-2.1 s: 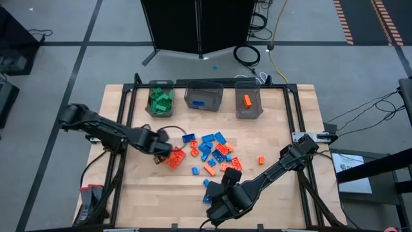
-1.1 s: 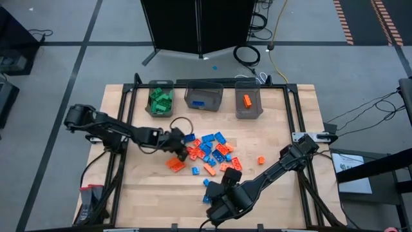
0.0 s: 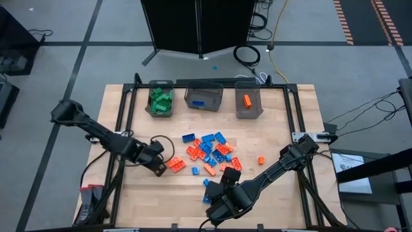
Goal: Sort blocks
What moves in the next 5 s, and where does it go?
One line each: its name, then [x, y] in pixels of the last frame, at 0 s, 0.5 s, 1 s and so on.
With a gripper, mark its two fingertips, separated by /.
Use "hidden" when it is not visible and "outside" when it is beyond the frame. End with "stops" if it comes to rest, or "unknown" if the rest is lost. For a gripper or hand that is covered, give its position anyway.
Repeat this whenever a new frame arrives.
small blue block: [207, 199] [207, 199] [207, 199] hidden hidden hidden hidden hidden hidden hidden [216, 95]
long red-orange block: [178, 166] [183, 169] [189, 173] stops
long orange block: [173, 162] [184, 159] [195, 157] stops
robot's left gripper: [160, 162]/[160, 162] [191, 163]/[191, 163] [191, 154]/[191, 154] [148, 144]/[148, 144] [133, 134]/[133, 134] [134, 132]/[134, 132] [134, 132]/[134, 132] [135, 128]/[135, 128] [136, 125]/[136, 125] [136, 117]/[136, 117] [137, 114]/[137, 114]
robot's right gripper: [216, 195]/[221, 182] [217, 195]/[221, 182] [212, 192]/[217, 179] [197, 206]/[202, 189] [203, 213]/[207, 195] [202, 204]/[205, 195] [203, 201]/[204, 197] [195, 188]/[196, 184] [192, 117]/[194, 115] [203, 80]/[206, 79] [200, 96]/[206, 91]

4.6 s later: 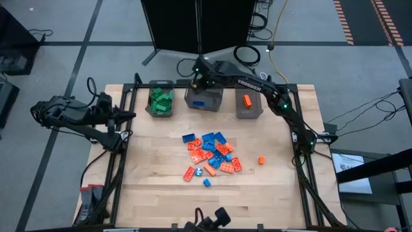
long blue block: [189, 138] [189, 138] [189, 138] [189, 138] hidden hidden [180, 101] [191, 81] [201, 95] [202, 95] hidden
robot's left gripper: [136, 116]/[136, 116] [137, 114]/[137, 114] [138, 115]/[138, 115] [138, 115]/[138, 115] [138, 115]/[138, 115] [138, 115]/[138, 115] [138, 115]/[138, 115] [138, 112]/[138, 112] [139, 112]/[139, 112] [97, 66]/[97, 66] [45, 22]/[45, 22]
robot's right gripper: [204, 84]/[206, 82] [199, 97]/[207, 90] [180, 134]/[180, 121] [181, 142]/[181, 131] [187, 143]/[186, 133] [187, 140]/[187, 135] [179, 108]/[180, 103] [190, 82]/[193, 79] [197, 96]/[200, 91] [194, 94]/[200, 86] [205, 122]/[207, 112]

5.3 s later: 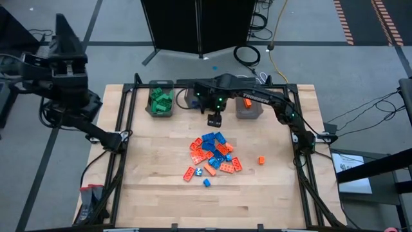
long blue block: [220, 138] [220, 138] [220, 138] [220, 138] [220, 138] hidden [222, 137] hidden hidden hidden [210, 82]
robot's left gripper: [50, 13]/[50, 13] [29, 8]/[29, 8] [121, 52]/[121, 52] [136, 78]/[136, 78] [136, 80]/[136, 80] [137, 80]/[137, 80] [137, 81]/[137, 81] stops
robot's right gripper: [213, 120]/[215, 109] [218, 117]/[221, 107] [229, 119]/[236, 112] [219, 132]/[227, 125] [219, 135]/[227, 129] [216, 140]/[224, 133] [222, 131]/[230, 124] [218, 134]/[226, 127] [219, 141]/[225, 135] [210, 129]/[213, 126] [212, 86]/[215, 83]

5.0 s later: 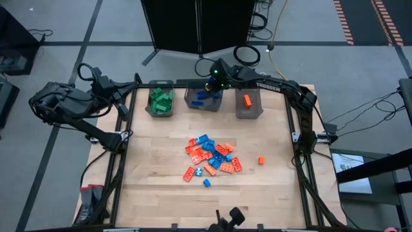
long blue block: [210, 82] [216, 99] [216, 99] [216, 99] [216, 99] [216, 99] [216, 99] hidden [216, 99] [216, 99] hidden
long blue block: [202, 139] [202, 139] [202, 139] hidden hidden [190, 97] [197, 95] hidden [205, 98] [205, 98] hidden
robot's left gripper: [136, 84]/[136, 84] [136, 84]/[136, 84] [136, 84]/[136, 84] [137, 84]/[137, 84] [137, 85]/[137, 85] [137, 85]/[137, 85] [142, 90]/[142, 90] stops
robot's right gripper: [212, 86]/[215, 83] [209, 90]/[216, 85] [202, 138]/[201, 129] [200, 146]/[198, 137] [202, 144]/[201, 137] [193, 123]/[193, 120] [200, 93]/[201, 90] [202, 103]/[205, 94] [211, 148]/[208, 138] [211, 144]/[210, 138] [201, 130]/[201, 128]

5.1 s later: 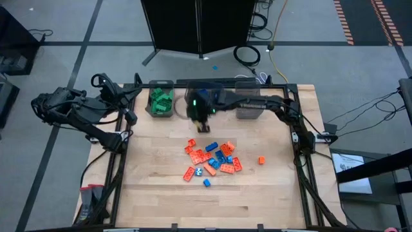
small blue block: hidden [194, 86] [195, 95] [196, 98] [196, 98] hidden [196, 98] [193, 97] stops
long blue block: [211, 146] [211, 146] [211, 146] [211, 146] [211, 146] [192, 123] [196, 84] [200, 94] stops
robot's right gripper: [195, 120]/[195, 118] [194, 86]/[195, 84] [193, 95]/[197, 87] [212, 146]/[208, 139] [212, 150]/[209, 143] [197, 132]/[197, 130] [195, 89]/[196, 87] [201, 99]/[204, 91] [224, 150]/[221, 142] [231, 147]/[232, 138] [228, 150]/[232, 143]

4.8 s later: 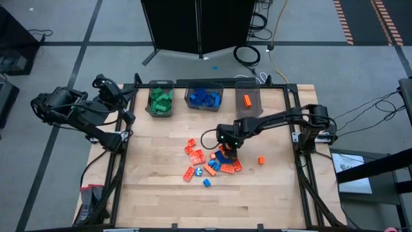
long red-orange block: [224, 150] hidden [220, 144] [210, 119] [237, 102] [246, 102] [245, 109] stops
orange block: hidden hidden [250, 130] [250, 130] [250, 130] [250, 130] [250, 130] [250, 130] [250, 130] [248, 128] [245, 121]
robot's right gripper: [227, 154]/[230, 146] [231, 148]/[232, 145] [227, 143]/[227, 143] [215, 118]/[215, 118] [247, 93]/[247, 93] [252, 101]/[252, 101] [249, 103]/[251, 100] [252, 125]/[254, 120] [249, 136]/[253, 127] [248, 136]/[251, 127] [248, 132]/[250, 128]

